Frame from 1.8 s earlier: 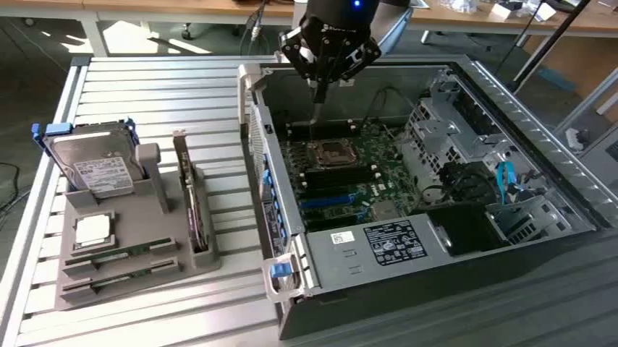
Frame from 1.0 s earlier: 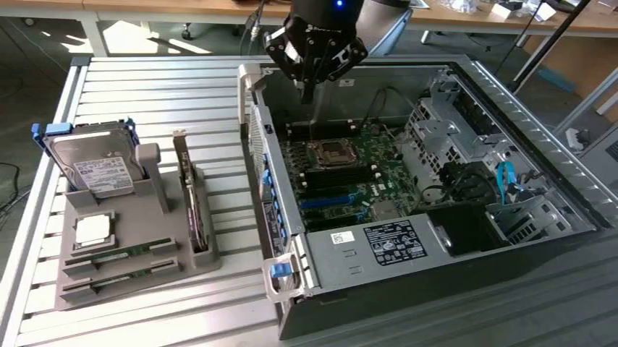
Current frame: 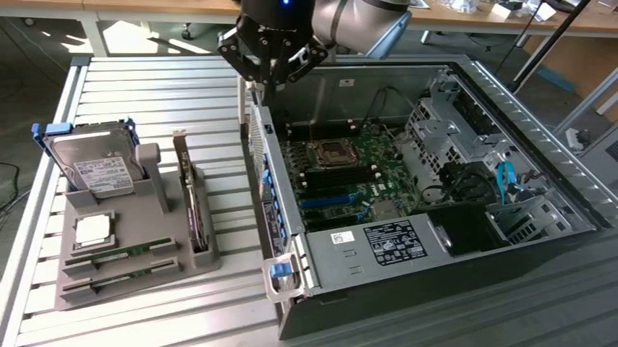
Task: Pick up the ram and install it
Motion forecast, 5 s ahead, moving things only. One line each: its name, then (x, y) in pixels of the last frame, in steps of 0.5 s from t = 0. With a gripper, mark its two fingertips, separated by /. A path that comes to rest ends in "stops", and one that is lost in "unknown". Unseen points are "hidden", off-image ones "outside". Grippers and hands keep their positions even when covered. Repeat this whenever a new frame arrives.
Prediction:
gripper: (272, 99)/(272, 99) (240, 101)/(240, 101) (213, 103)/(213, 103) (182, 106)/(182, 106) (161, 108)/(161, 108) (135, 110)/(135, 110) (124, 111)/(124, 111) (124, 112)/(123, 112) (122, 118)/(122, 118) (121, 125)/(121, 125) (119, 134)/(119, 134)

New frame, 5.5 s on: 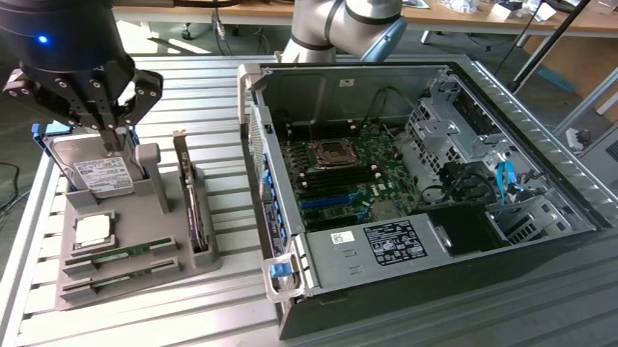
gripper: (118, 143)/(118, 143) (116, 152)/(116, 152) (114, 163)/(114, 163) (112, 178)/(112, 178) (111, 190)/(111, 190) stops

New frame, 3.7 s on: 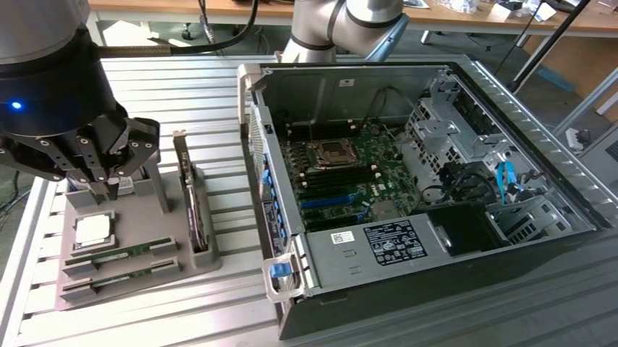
gripper: (111, 192)/(111, 192) (110, 192)/(110, 192) (109, 192)/(109, 193) (108, 194)/(108, 194) (108, 196)/(108, 196) (108, 199)/(108, 199) (109, 202)/(108, 202) (109, 206)/(109, 206) (109, 208)/(108, 208) stops

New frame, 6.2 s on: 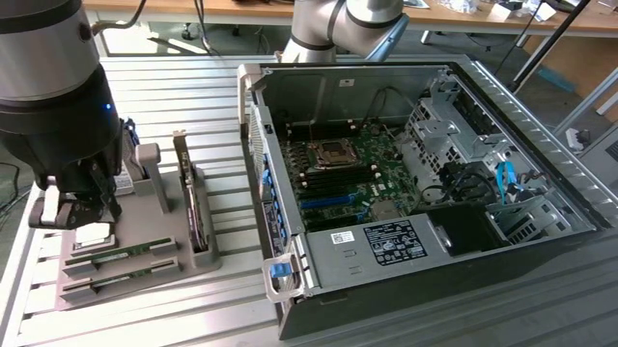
gripper: (108, 214)/(108, 214) (108, 215)/(108, 215) (108, 216)/(108, 216) (108, 216)/(108, 217) (108, 216)/(108, 217) (115, 216)/(115, 216) (120, 215)/(120, 215) (120, 215)/(120, 216) (120, 210)/(120, 221) (121, 204)/(121, 215) (116, 205)/(116, 216)

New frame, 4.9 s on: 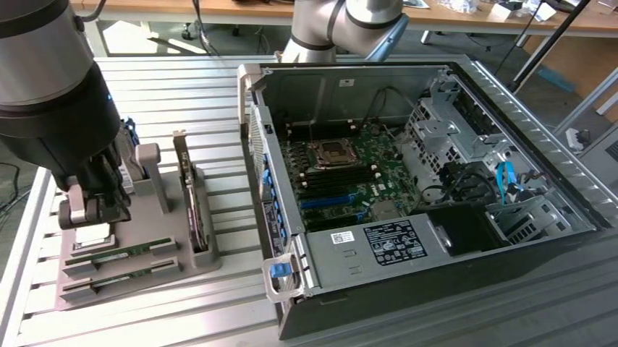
gripper: (119, 204)/(118, 215) (102, 207)/(102, 218) (98, 207)/(97, 218) (98, 208)/(97, 219) (100, 210)/(99, 221) (103, 214)/(102, 225) (106, 219)/(105, 230) (108, 223)/(108, 233) (111, 226)/(110, 237) (112, 229)/(112, 239) (115, 233)/(115, 243)

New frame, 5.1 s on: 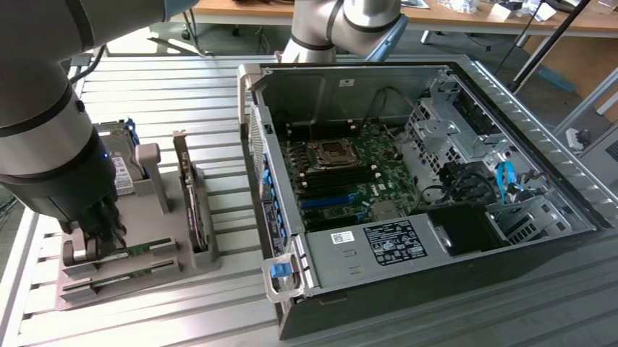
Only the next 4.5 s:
gripper: (116, 234)/(115, 244) (118, 238)/(118, 248) (121, 242)/(121, 252) (123, 245)/(123, 255) (126, 249)/(125, 258) (127, 251)/(127, 260) (127, 252)/(127, 262) (127, 260)/(127, 270) (127, 266)/(127, 277) (127, 268)/(127, 278)

